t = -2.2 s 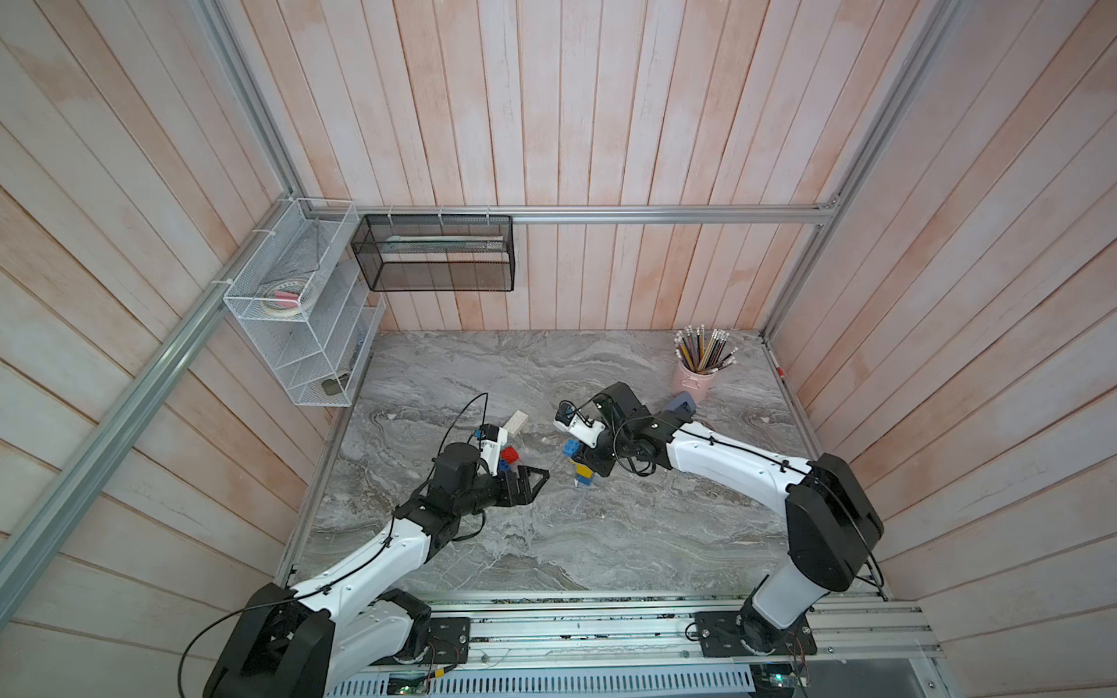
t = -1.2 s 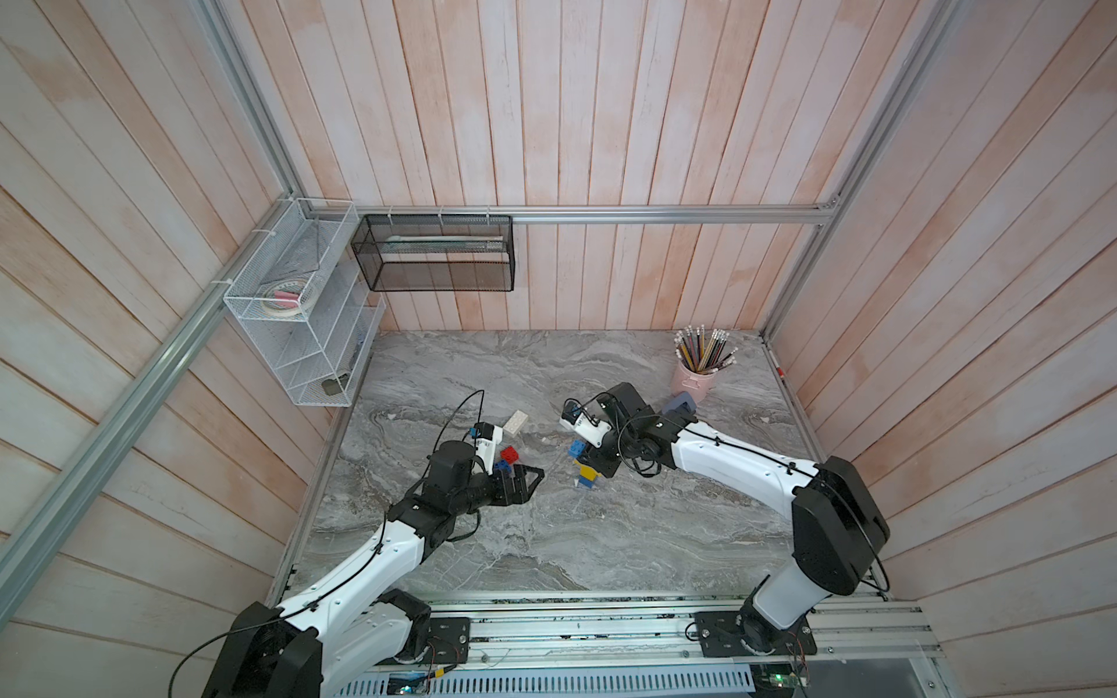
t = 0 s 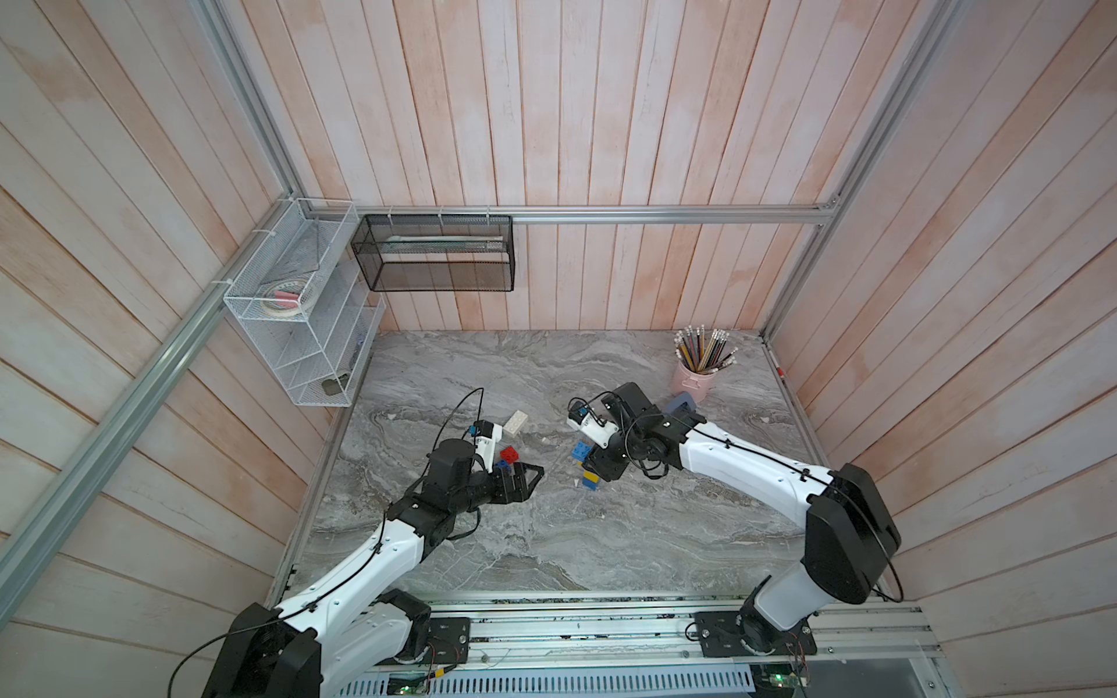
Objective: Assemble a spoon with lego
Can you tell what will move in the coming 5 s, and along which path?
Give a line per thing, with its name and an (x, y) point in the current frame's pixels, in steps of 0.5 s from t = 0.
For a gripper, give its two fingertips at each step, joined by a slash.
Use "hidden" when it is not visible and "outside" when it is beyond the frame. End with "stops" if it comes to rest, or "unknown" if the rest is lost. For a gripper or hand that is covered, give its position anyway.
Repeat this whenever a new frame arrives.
robot's left gripper: (510, 472)/(542, 471) (473, 461)/(503, 446) (422, 449)/(456, 429) (428, 459)/(460, 438) stops
robot's right gripper: (584, 466)/(597, 446) (558, 410)/(584, 385) (487, 453)/(513, 433) (495, 472)/(515, 457) (494, 478)/(513, 465) (492, 473)/(509, 461) (494, 471)/(506, 462) (495, 473)/(506, 464) (508, 507)/(516, 495) stops

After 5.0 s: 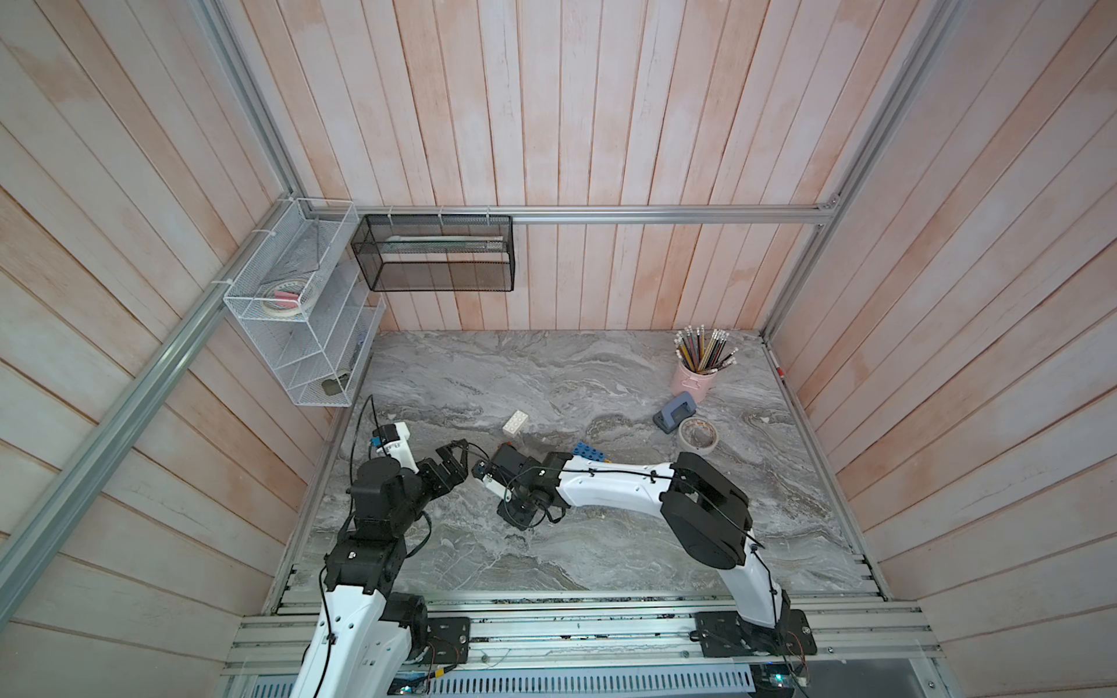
small dark blue lego brick: hidden hidden (571, 459) (615, 462) (612, 462) (610, 462) (607, 462) (606, 462) hidden hidden hidden
robot's left gripper: (432, 460)/(466, 443) (432, 460)/(466, 443) (496, 461)/(526, 456) (543, 442)/(572, 442) (552, 442)/(581, 444) (556, 443)/(585, 444) (558, 446)/(587, 446) stops
robot's right gripper: (507, 513)/(513, 502) (507, 510)/(514, 498) (588, 459)/(598, 449) (612, 469)/(622, 460) (611, 473)/(620, 464) (608, 471)/(617, 462) stops

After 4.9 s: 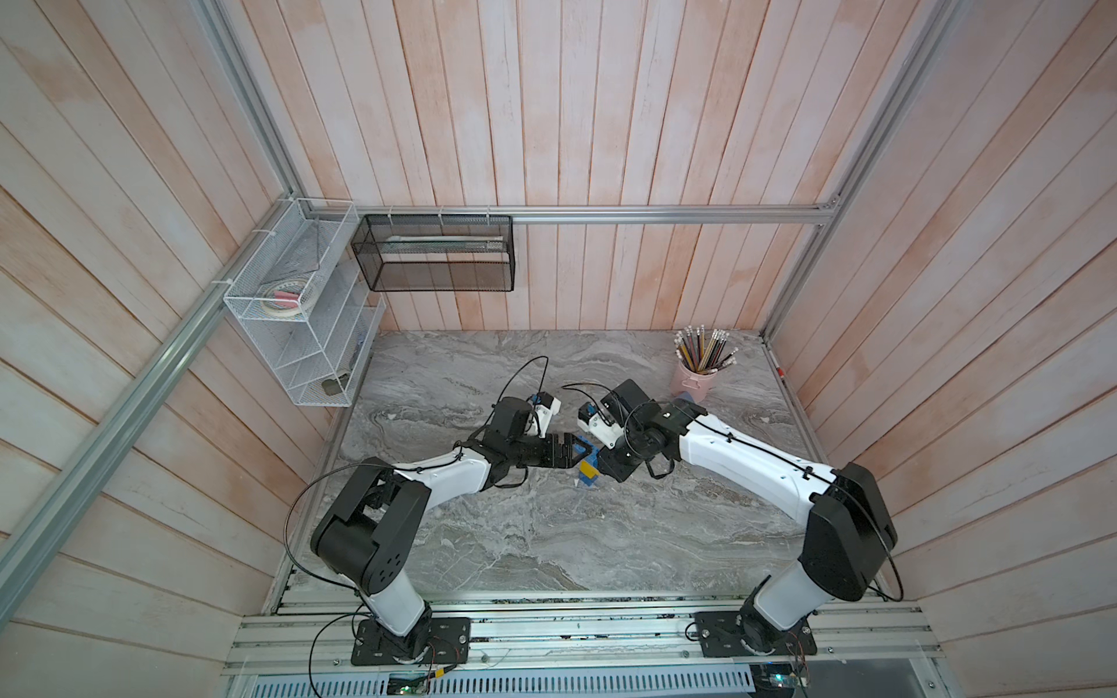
white lego brick: hidden hidden hidden (515, 422) hidden hidden hidden hidden hidden (537, 512) (536, 530)
robot's left gripper: (563, 449)/(591, 450) (564, 450)/(591, 451) (564, 450)/(592, 451) (534, 412)/(561, 409) (496, 411)/(530, 404) (506, 422)/(538, 423) (501, 424)/(528, 426) (509, 423)/(522, 425) (507, 424)/(521, 424) (523, 529)/(538, 529) (515, 518)/(556, 511)
robot's right gripper: (600, 469)/(608, 460) (599, 469)/(609, 459) (597, 470)/(611, 457) (597, 444)/(622, 421) (608, 408)/(642, 393) (626, 410)/(660, 399) (625, 413)/(658, 403) (625, 417)/(658, 406) (620, 424)/(652, 412) (598, 465)/(630, 446) (572, 498)/(606, 479)

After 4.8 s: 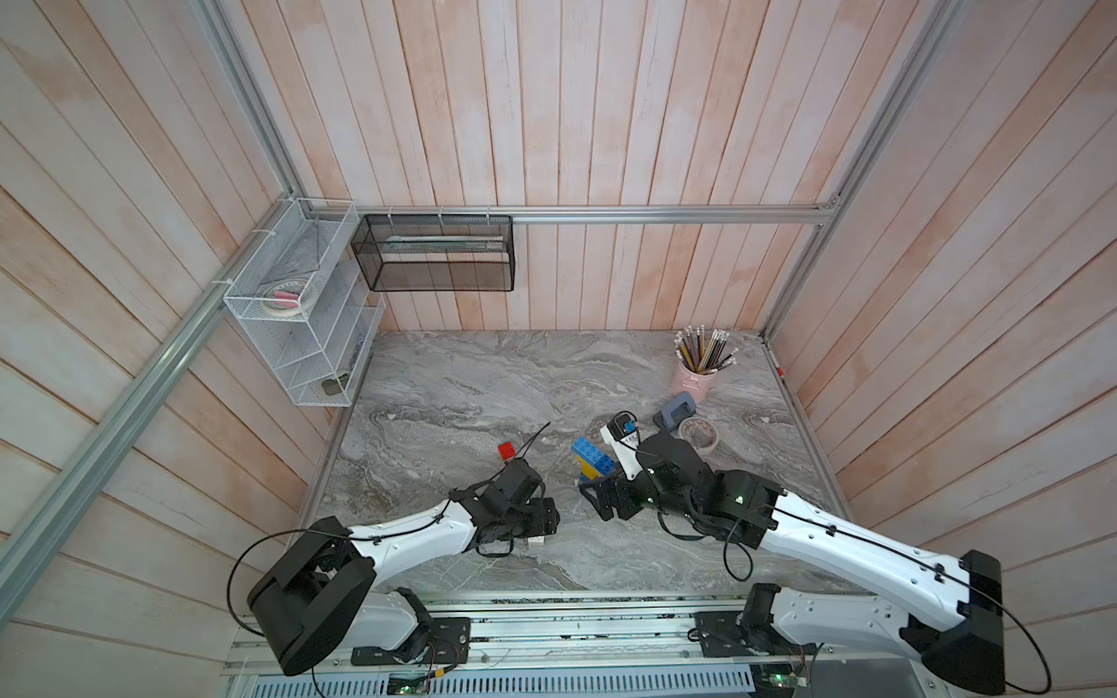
white lego brick: (536, 530) (536, 530) hidden hidden hidden hidden (585, 424) (587, 434) (589, 443) stops
robot's left gripper: (526, 524)/(559, 519) (463, 465)/(502, 448) (429, 434)/(473, 419) (430, 438)/(475, 426) (431, 441)/(476, 429) (433, 441)/(478, 431) (480, 460)/(518, 457) (500, 470)/(536, 472) stops
robot's right gripper: (581, 486)/(615, 466) (546, 523)/(584, 506) (515, 528)/(550, 520) (518, 527)/(544, 522) (525, 526)/(537, 523) (528, 517)/(541, 511) (578, 432)/(590, 425) (583, 443)/(592, 433) (587, 449)/(596, 440) stops

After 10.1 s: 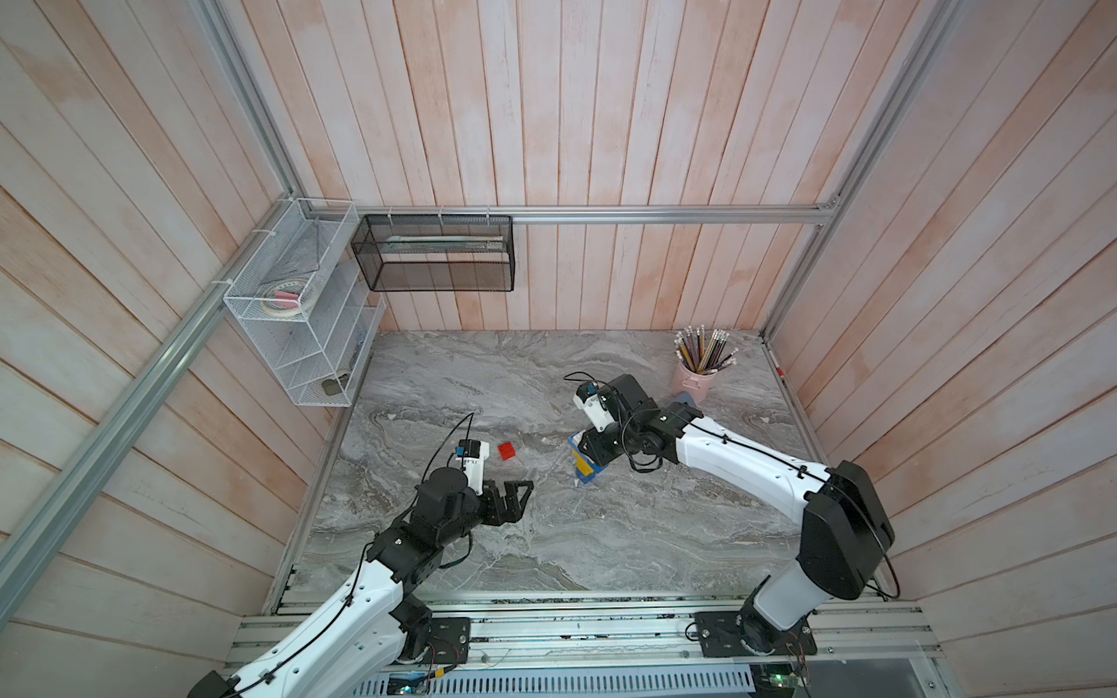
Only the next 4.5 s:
robot's left gripper: (496, 483)/(532, 485) (495, 483)/(531, 485) (495, 483)/(531, 485) (494, 483)/(530, 485) (492, 483)/(529, 484) (477, 484)/(512, 474) (434, 481)/(466, 458) stops
robot's right gripper: (581, 452)/(592, 445) (580, 449)/(591, 443) (581, 450)/(592, 445) (580, 449)/(592, 443) (578, 455)/(598, 444) (564, 412)/(590, 399) (501, 427)/(525, 413) (497, 443)/(518, 431) (492, 454)/(510, 443) (497, 452)/(508, 445)

